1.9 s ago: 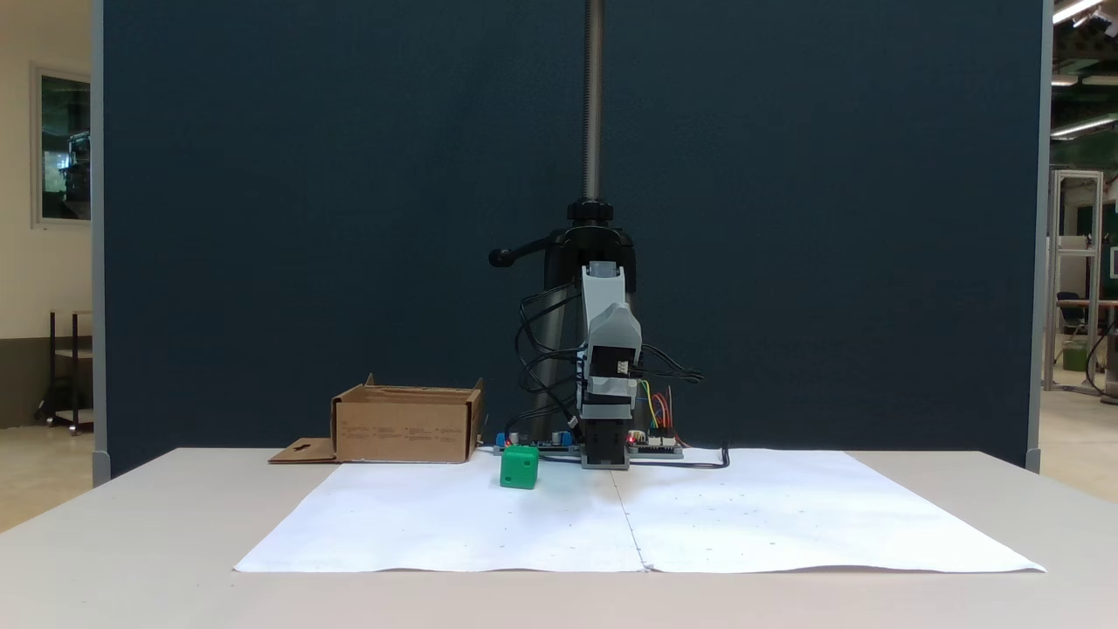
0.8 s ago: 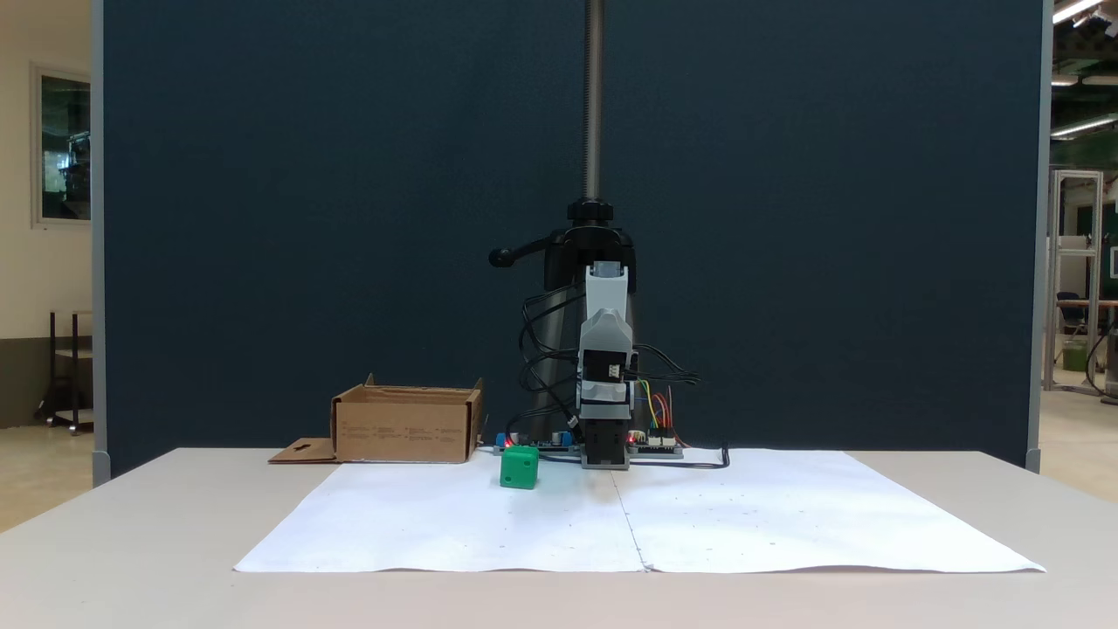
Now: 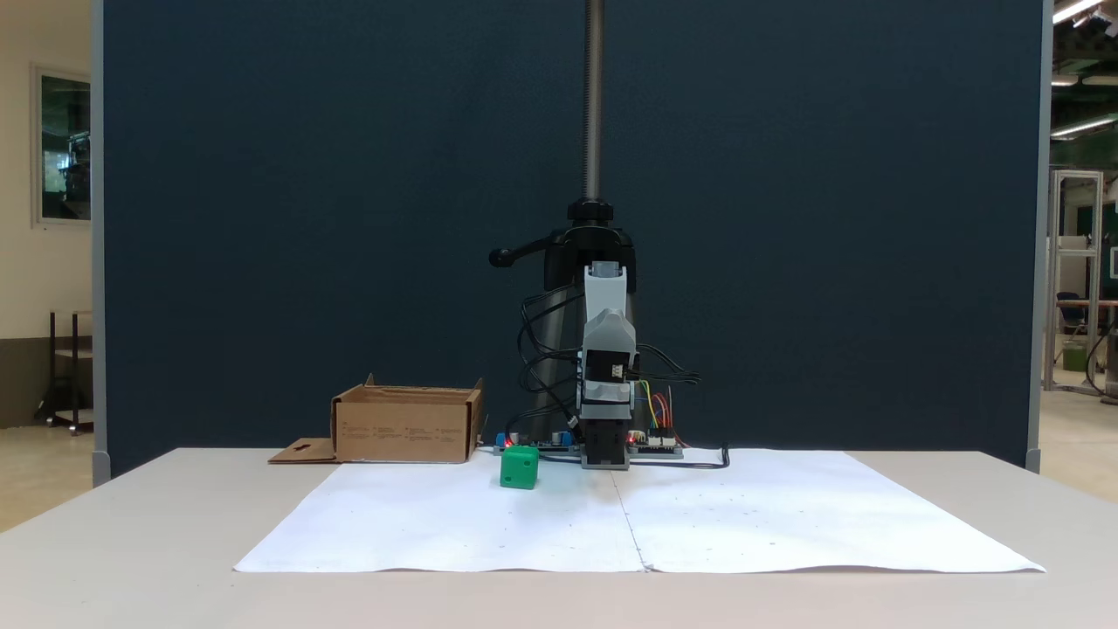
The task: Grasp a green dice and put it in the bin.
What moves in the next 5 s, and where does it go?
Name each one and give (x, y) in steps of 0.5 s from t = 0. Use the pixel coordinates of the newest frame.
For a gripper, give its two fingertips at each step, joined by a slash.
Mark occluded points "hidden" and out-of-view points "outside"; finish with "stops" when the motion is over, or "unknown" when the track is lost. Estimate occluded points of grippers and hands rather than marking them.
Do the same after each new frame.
grey robot gripper: (610, 309)/(610, 314) (613, 311)/(613, 316) (589, 338)/(598, 363) (564, 365)/(583, 411) (528, 383)/(568, 398) (515, 372)/(559, 386) (526, 379)/(557, 386) (531, 398)/(550, 398) (535, 409)/(550, 402) (533, 416)/(549, 410) (531, 423)/(547, 418)

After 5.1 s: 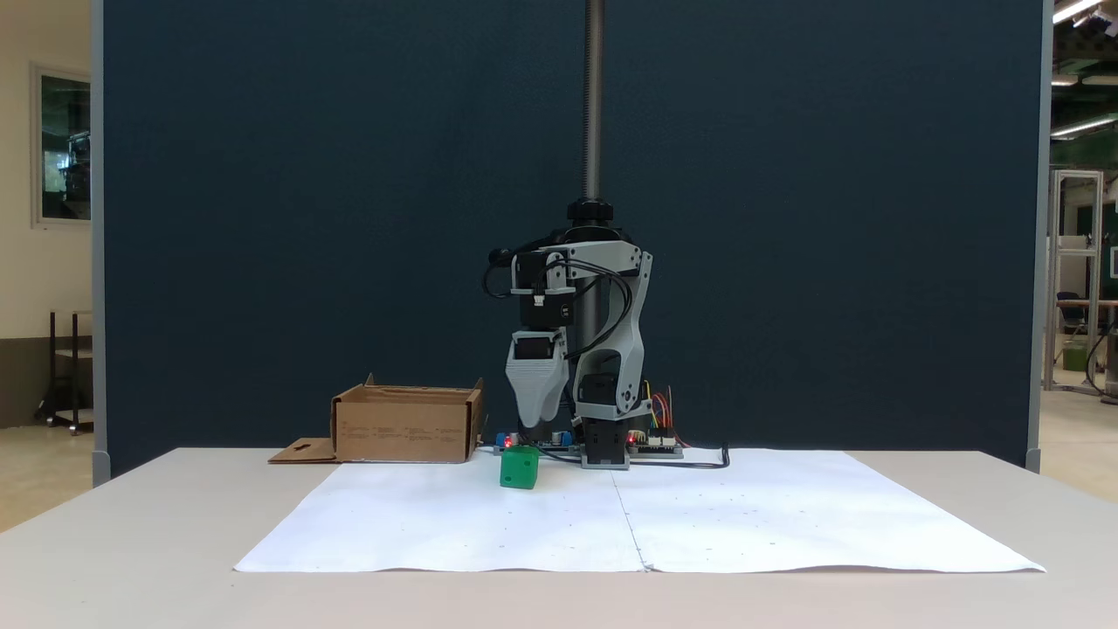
grey robot gripper: (531, 425)/(547, 419) (519, 432)/(541, 426) (511, 444)/(537, 432) (514, 454)/(536, 440) (510, 465)/(533, 449) (501, 475)/(527, 458) (507, 477)/(528, 460) (515, 472)/(533, 456) stops

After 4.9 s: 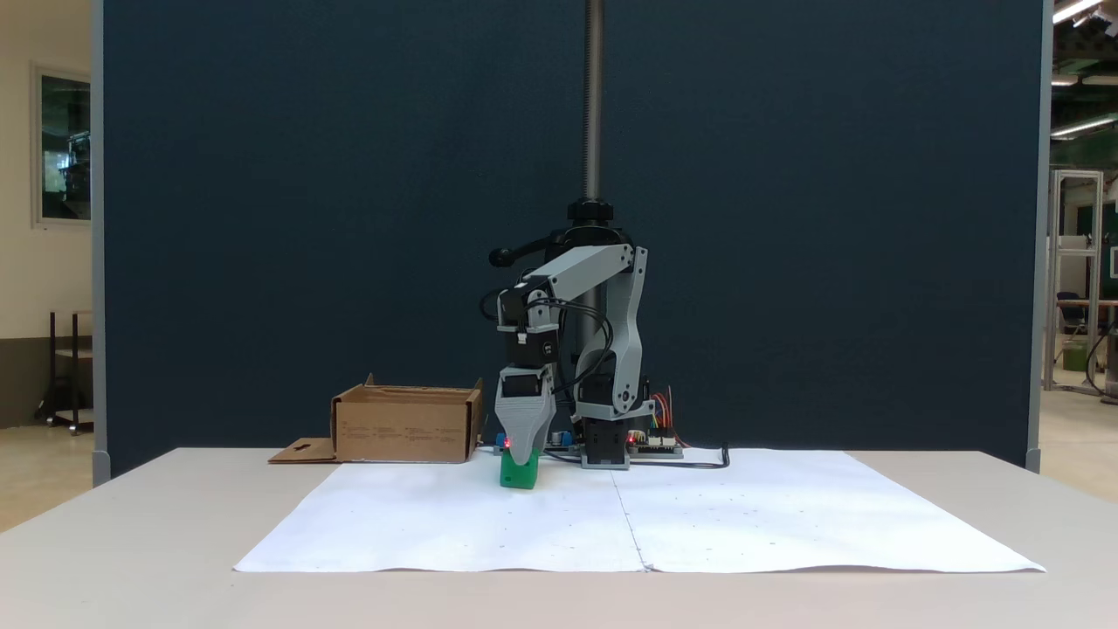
green dice: (519, 467) (519, 467) (521, 468) (513, 464) (467, 421) (375, 322) (387, 344) (393, 380) hidden hidden hidden
grey robot gripper: (521, 465)/(535, 453) (510, 472)/(528, 460) (508, 486)/(524, 472) (503, 483)/(517, 472) (448, 429)/(473, 432) (348, 313)/(380, 346) (363, 342)/(400, 364) (368, 384)/(409, 396) (358, 386)/(414, 409) (322, 299)/(363, 348) (380, 224)/(407, 298)

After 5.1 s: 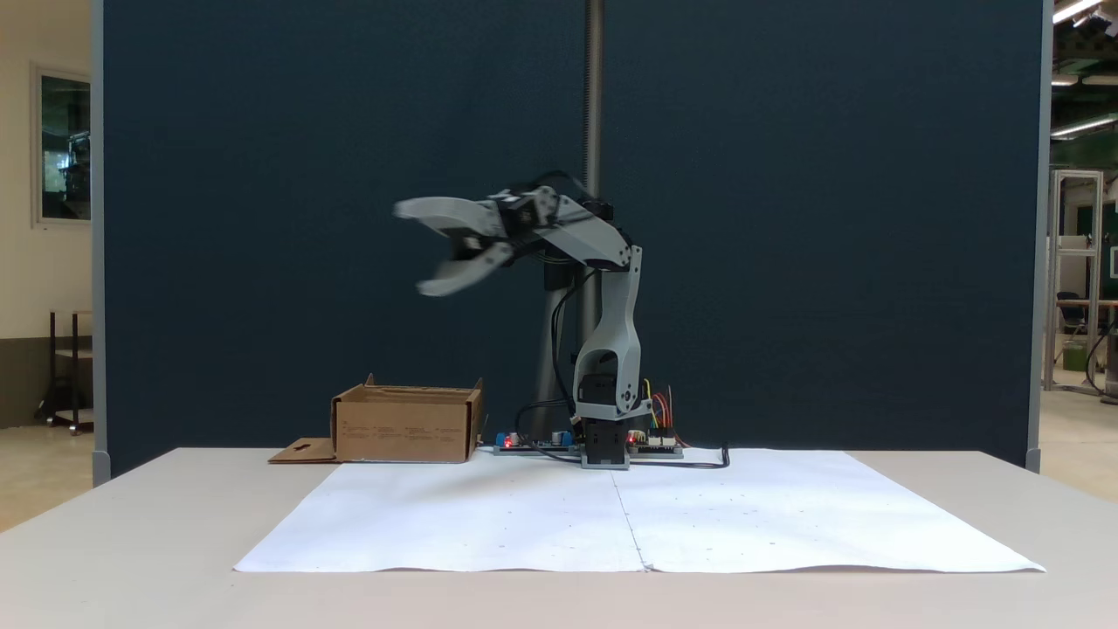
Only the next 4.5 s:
grey robot gripper: (397, 210)/(421, 288) (575, 327)/(587, 397) (589, 391)/(596, 430) (603, 455)/(604, 463) (612, 394)/(612, 400) (615, 320)/(615, 327) (610, 309)/(610, 314) stops

